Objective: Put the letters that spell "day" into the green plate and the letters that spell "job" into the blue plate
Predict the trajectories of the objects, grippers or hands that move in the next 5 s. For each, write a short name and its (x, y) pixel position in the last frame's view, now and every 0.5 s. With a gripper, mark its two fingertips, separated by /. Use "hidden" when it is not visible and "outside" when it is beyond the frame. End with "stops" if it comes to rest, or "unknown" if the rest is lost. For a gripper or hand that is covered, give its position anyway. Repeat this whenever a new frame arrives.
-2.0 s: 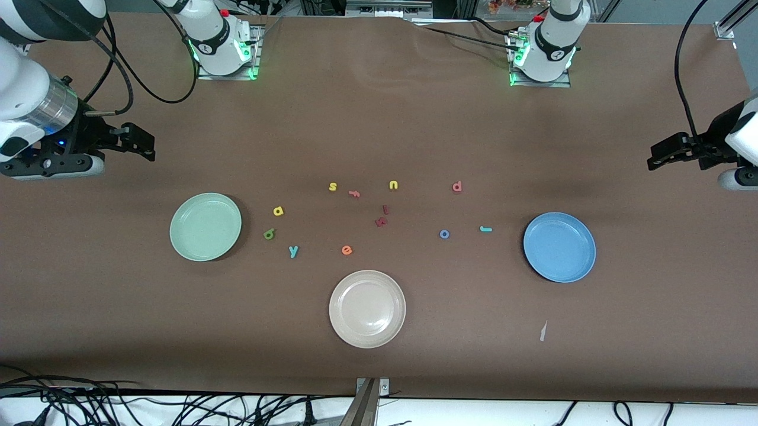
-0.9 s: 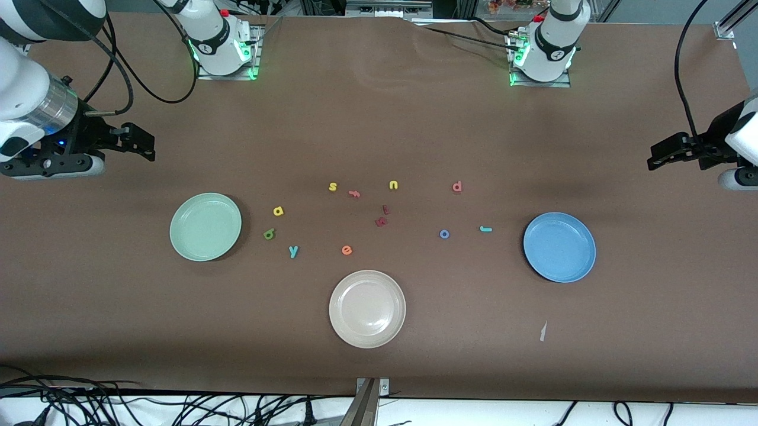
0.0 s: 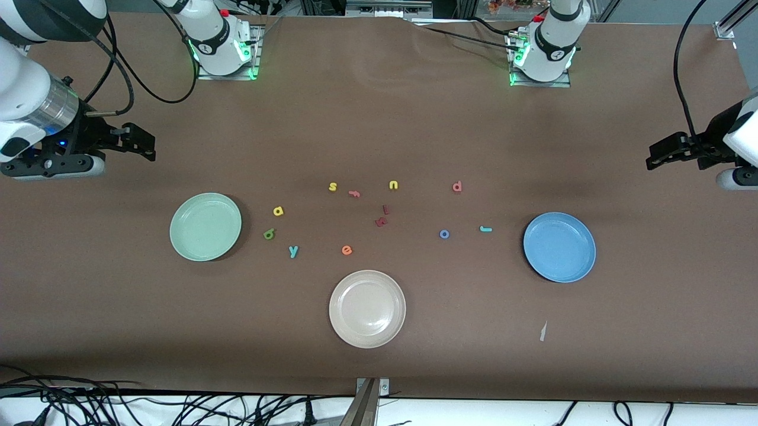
robot's left gripper: (649, 164)/(697, 164) (649, 164)/(696, 164) (648, 164)/(696, 164) (648, 164)/(696, 164) (648, 164)/(695, 165) (648, 164)/(695, 165) (648, 164)/(695, 165) (648, 164)/(695, 165) (648, 164)/(695, 165) (643, 164)/(691, 165) (567, 161)/(609, 169)
robot's right gripper: (106, 160)/(152, 157) (106, 160)/(152, 157) (106, 160)/(152, 157) (106, 160)/(152, 157) (106, 160)/(152, 157) (107, 160)/(152, 157) (107, 160)/(152, 157) (107, 160)/(152, 157) (120, 163)/(165, 159) (158, 191)/(200, 186) (240, 227)/(276, 223)

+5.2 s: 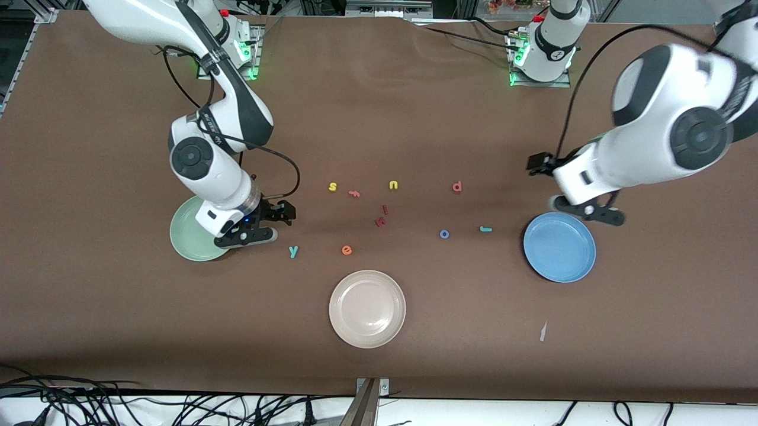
robot's left gripper: (532, 171)/(571, 182) (458, 194)/(493, 196) (447, 190)/(478, 192) (439, 179)/(468, 183) (442, 178)/(470, 181) (446, 178)/(465, 180) (451, 181)/(457, 181) (453, 181)/(456, 182) (458, 186)/(461, 186) (504, 208)/(507, 209) (551, 239)/(553, 241)
robot's right gripper: (254, 227)/(288, 221) (259, 220)/(290, 213) (262, 214)/(291, 207) (263, 214)/(290, 207) (266, 214)/(289, 208) (271, 214)/(287, 209) (273, 214)/(282, 212) (219, 219)/(229, 216) (187, 225)/(204, 219) (217, 225)/(238, 221) (246, 234)/(266, 232)

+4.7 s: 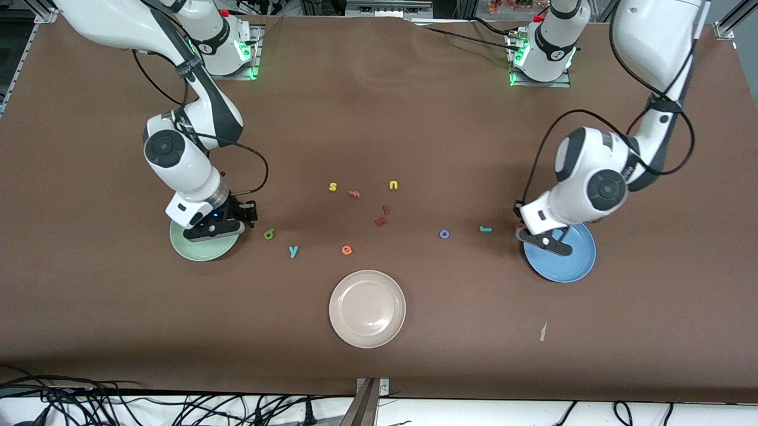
green letter d: (269, 234) hidden hidden hidden hidden (216, 244) (216, 244) hidden hidden hidden (216, 244)
robot's left gripper: (525, 220)/(528, 222) (547, 244)/(553, 247) (536, 238)/(552, 263) (501, 226)/(510, 258) (480, 224)/(486, 254) (482, 217)/(487, 247) (485, 215)/(489, 244) (483, 218)/(487, 243) (483, 226)/(485, 237) (484, 230)/(485, 235) (506, 238)/(507, 243)
robot's right gripper: (231, 229)/(252, 225) (253, 236)/(273, 234) (263, 233)/(281, 231) (266, 233)/(277, 232) (249, 234)/(259, 232) (199, 230)/(221, 225) (228, 229)/(252, 226) (266, 240)/(290, 240) (275, 247)/(297, 247) (278, 249)/(298, 249) (284, 251)/(294, 251)

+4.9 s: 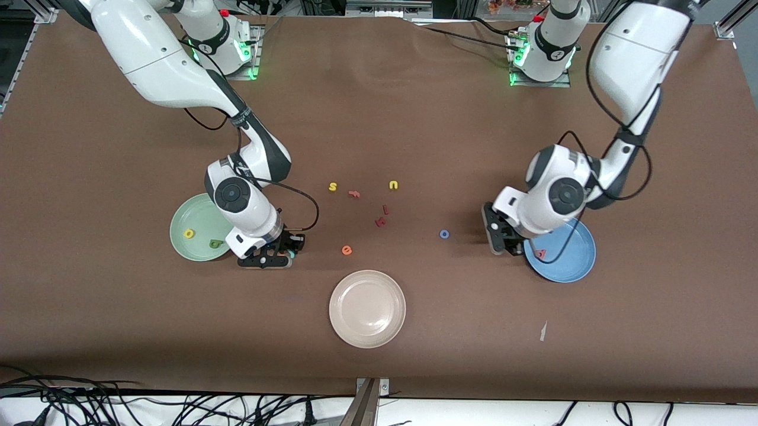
teal letter y: (293, 252) (266, 245) (240, 237) (221, 232) stops
robot's left gripper: (498, 236)/(499, 241) (554, 250)/(557, 255) (561, 248)/(571, 264) (508, 240)/(537, 252) (444, 225)/(475, 229) (437, 232)/(468, 231) (431, 236)/(461, 236) (432, 235)/(453, 235) (437, 236)/(451, 237) (440, 236)/(449, 237) (485, 248)/(495, 251)
robot's right gripper: (282, 250)/(296, 250) (284, 252)/(292, 252) (233, 252)/(242, 251) (189, 219)/(212, 216) (174, 212)/(210, 209) (151, 185)/(191, 184) (84, 154)/(129, 154) (85, 156)/(129, 156) (94, 161)/(138, 161) (89, 162)/(133, 162) (88, 160)/(132, 160)

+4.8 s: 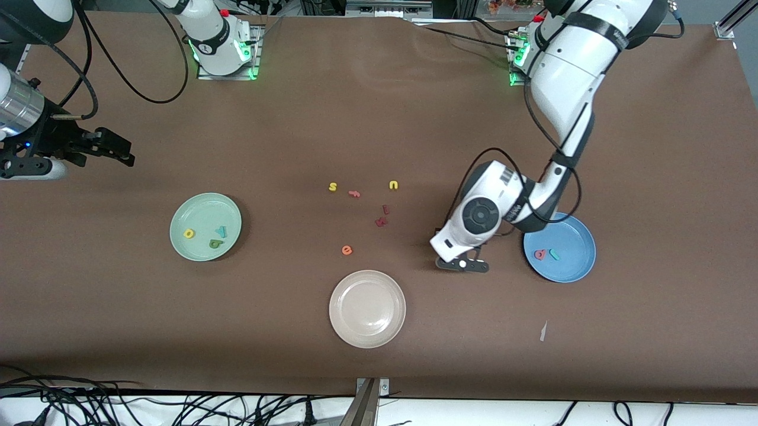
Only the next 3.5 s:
robot's left gripper: (452, 240)/(461, 241) (525, 252)/(534, 256) (552, 253)/(569, 260) (584, 259)/(620, 270) (627, 240)/(671, 252) (633, 223)/(678, 228) (650, 179)/(698, 180) (655, 156)/(704, 157)

